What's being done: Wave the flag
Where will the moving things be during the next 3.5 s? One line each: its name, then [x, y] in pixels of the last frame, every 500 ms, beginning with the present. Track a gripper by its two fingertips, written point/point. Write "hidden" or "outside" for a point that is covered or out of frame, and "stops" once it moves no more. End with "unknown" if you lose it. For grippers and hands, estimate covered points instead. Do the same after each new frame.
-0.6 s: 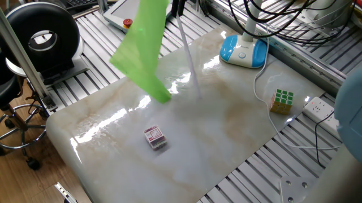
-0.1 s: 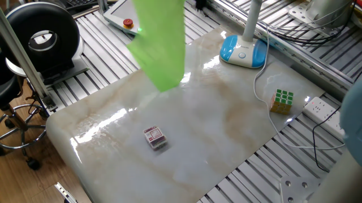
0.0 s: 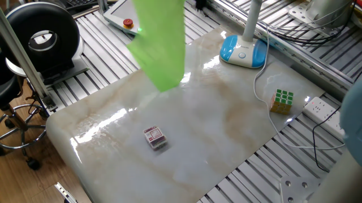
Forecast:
green flag with white pole: [161, 35] [157, 36] [154, 37] [163, 44] [172, 51] [173, 64] [180, 72] [180, 72]
gripper: [199, 9]/[201, 8] [208, 3]/[209, 1] [191, 16]/[194, 16] [188, 19]/[191, 19] [194, 21]/[197, 21] [194, 23]/[203, 23] [195, 24]/[204, 24] [199, 25]/[207, 23]

